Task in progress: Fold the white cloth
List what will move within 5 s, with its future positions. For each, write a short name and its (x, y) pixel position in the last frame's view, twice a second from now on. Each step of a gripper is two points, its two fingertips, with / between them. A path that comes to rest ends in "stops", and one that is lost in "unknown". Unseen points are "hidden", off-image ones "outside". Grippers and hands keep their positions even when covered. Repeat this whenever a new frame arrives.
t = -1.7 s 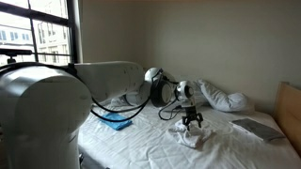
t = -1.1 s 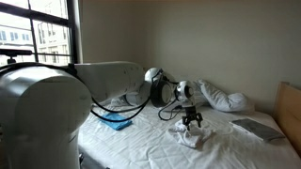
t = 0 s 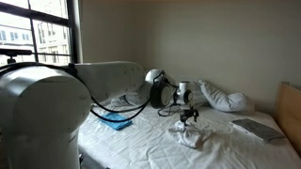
gripper: (186, 126)/(195, 122) (183, 119)/(193, 118) (180, 119)/(190, 120) (180, 120)/(191, 122) (182, 124)/(193, 125) (185, 130)/(194, 130) (191, 131)/(200, 128) (194, 129)/(200, 123) (190, 128)/(197, 122) (190, 124)/(196, 119) (188, 128)/(192, 122)

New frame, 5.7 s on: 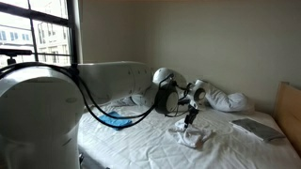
gripper: (186, 128)/(191, 124) (184, 133)/(189, 129) (188, 136)/(193, 131) (190, 132)/(194, 126) (191, 127)/(195, 120) (191, 125)/(195, 118) (193, 122)/(196, 115) (196, 116)/(199, 109) (196, 124)/(200, 118) (191, 127)/(196, 121) (190, 129)/(195, 124)

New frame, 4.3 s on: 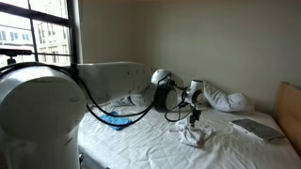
gripper: (193, 126)/(198, 121) (190, 129)/(195, 124) (189, 130)/(194, 125) (189, 131)/(194, 126) (190, 131)/(192, 128) (193, 128)/(194, 127) (200, 125)/(201, 124) (206, 126)/(206, 125) (207, 126)/(207, 125) (210, 123)/(211, 120) (208, 122)/(211, 114)

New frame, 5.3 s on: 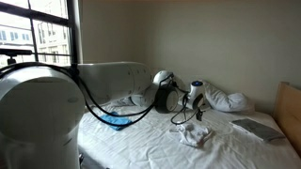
gripper: (201, 120)/(204, 112) (188, 117)/(193, 110) (176, 114)/(182, 109) (171, 120)/(177, 116) (172, 125)/(177, 120) (178, 126)/(180, 122) (180, 124)/(181, 123) (183, 117)/(183, 116) (190, 110)/(190, 109) (188, 111)/(188, 111) (181, 117)/(183, 114)

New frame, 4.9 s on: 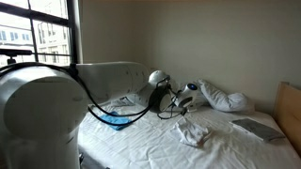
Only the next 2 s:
gripper: (183, 115)/(184, 113) (185, 116)/(188, 111) (184, 111)/(188, 107) (184, 104)/(188, 102) (185, 103)/(189, 100)

